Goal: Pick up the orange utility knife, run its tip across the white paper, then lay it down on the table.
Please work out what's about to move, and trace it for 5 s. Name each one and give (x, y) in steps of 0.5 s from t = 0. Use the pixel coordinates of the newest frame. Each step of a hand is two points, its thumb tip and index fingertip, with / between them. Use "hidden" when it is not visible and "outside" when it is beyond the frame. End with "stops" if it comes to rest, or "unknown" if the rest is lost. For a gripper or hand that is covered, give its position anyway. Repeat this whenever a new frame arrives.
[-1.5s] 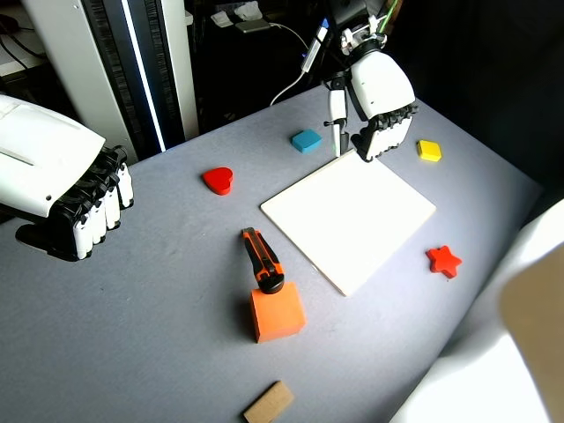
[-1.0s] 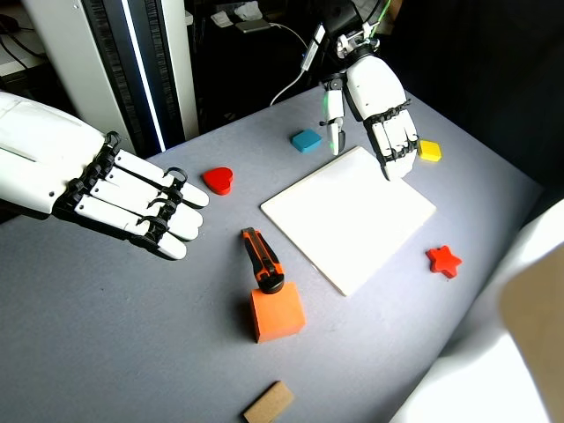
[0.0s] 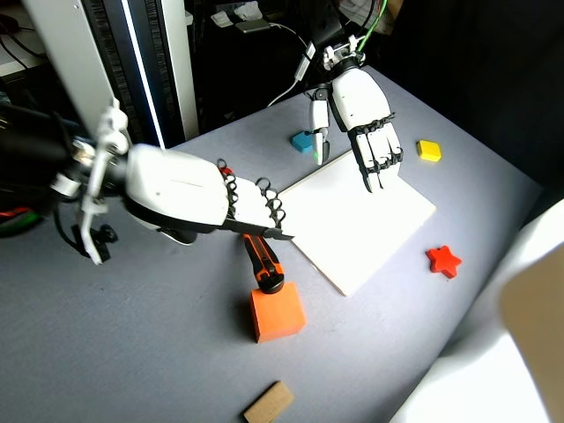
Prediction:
orange and black utility knife: (263, 260) (263, 260) (263, 260) (263, 260) (263, 260) (263, 260) (262, 261) (261, 256) (275, 230) (297, 208) (326, 189)
orange cube: (278, 313) (278, 313) (278, 313) (278, 313) (278, 313) (278, 313) (275, 315) (266, 323) stops
left robot hand: (190, 241)/(282, 203) (205, 248)/(292, 213) (220, 256)/(303, 223) (234, 264)/(313, 234) (242, 273)/(321, 244) (236, 276)/(313, 249) (242, 273)/(301, 256) (246, 271)/(272, 252) (260, 246)/(290, 227) (287, 232)/(320, 212) (330, 217)/(359, 202)
right robot hand: (320, 164)/(372, 191) (319, 165)/(370, 192) (318, 165)/(368, 193) (317, 166)/(366, 194) (313, 165)/(363, 194) (316, 166)/(367, 194) (316, 168)/(366, 196) (318, 169)/(368, 197) (344, 173)/(397, 198) (378, 178)/(435, 198) (395, 175)/(452, 192)

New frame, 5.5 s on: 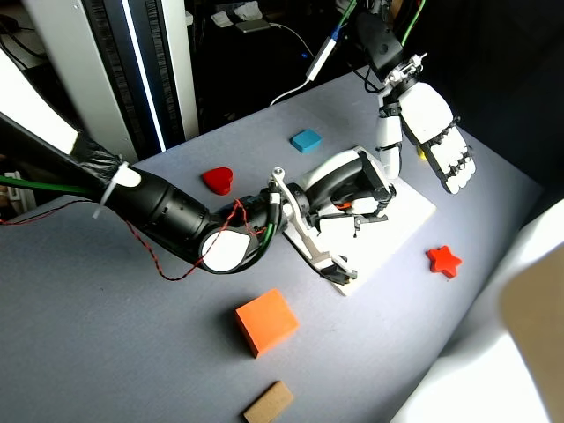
orange and black utility knife: (346, 198) (343, 206) (327, 215) (312, 219) (317, 193) (306, 171) hidden hidden hidden hidden (244, 251)
left robot hand: (354, 226)/(376, 207) (350, 233)/(373, 215) (335, 238)/(357, 221) (319, 245)/(342, 226) (317, 221)/(347, 202) (276, 210)/(311, 194) (231, 237)/(256, 222) (220, 250)/(245, 233) (222, 257)/(247, 236) (221, 256)/(248, 230) (219, 255)/(248, 223)
right robot hand: (391, 179)/(452, 193) (388, 180)/(447, 196) (386, 180)/(445, 197) (386, 180)/(445, 197) (371, 182)/(431, 204) (335, 185)/(396, 215) (301, 183)/(360, 219) (312, 185)/(371, 215) (320, 184)/(378, 210) (316, 181)/(371, 207) (312, 179)/(363, 204)

